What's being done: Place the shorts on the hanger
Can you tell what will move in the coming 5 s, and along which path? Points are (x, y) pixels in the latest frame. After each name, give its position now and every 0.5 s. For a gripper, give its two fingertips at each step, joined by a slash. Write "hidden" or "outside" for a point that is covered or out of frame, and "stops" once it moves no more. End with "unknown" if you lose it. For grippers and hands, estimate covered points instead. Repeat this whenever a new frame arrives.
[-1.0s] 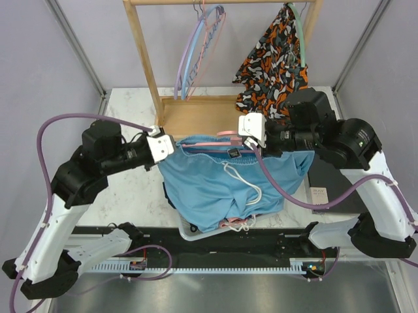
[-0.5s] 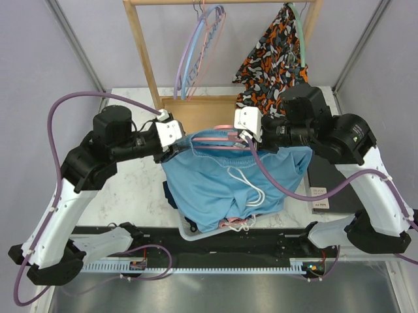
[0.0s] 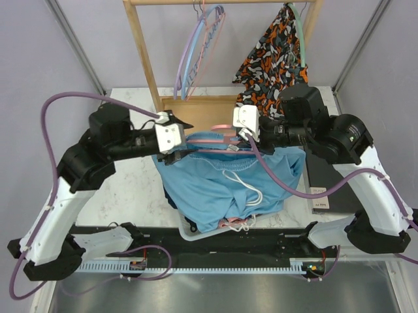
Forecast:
light blue shorts: (229, 179) (225, 183) (219, 182) (219, 182) (218, 182) (221, 184) (222, 184) (234, 164) (255, 152) (255, 103) (254, 78)
pink plastic hanger: (230, 142) (225, 146) (212, 151) (212, 151) (213, 149) (220, 152) (222, 153) (242, 127) (270, 106) (270, 45) (272, 23)
orange camouflage shorts: (274, 70) (274, 70) (274, 70) (274, 70) (274, 70) (274, 70) (274, 70) (274, 70) (274, 70) (281, 77) (284, 86)
robot's left gripper: (194, 128)/(198, 150) (212, 148)/(212, 148) (201, 153)/(201, 153) (202, 154)/(202, 154) (200, 153)/(200, 153) (210, 156)/(210, 156) (210, 157)/(210, 157) (179, 124)/(191, 150) (182, 136)/(193, 159) (180, 141)/(191, 164) (177, 147)/(189, 169)
robot's right gripper: (238, 142)/(238, 142) (234, 147)/(234, 147) (251, 157)/(255, 136) (245, 149)/(250, 133) (257, 146)/(260, 132) (242, 154)/(242, 148) (240, 158)/(240, 158) (258, 138)/(258, 138) (286, 127)/(286, 127) (275, 67)/(275, 67) (270, 48)/(270, 48)

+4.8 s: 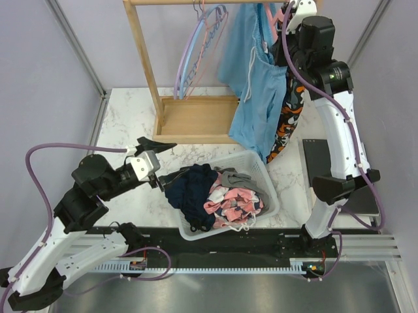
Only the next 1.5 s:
light blue shorts: (255, 80) (253, 76) (258, 80) (263, 83)
robot's left gripper: (178, 144)/(190, 167) (175, 149)/(187, 172) (175, 149)/(187, 172) (168, 143)/(184, 165)
robot's right gripper: (274, 48)/(274, 48) (270, 43)/(270, 43) (264, 40)/(272, 40) (273, 34)/(300, 31)

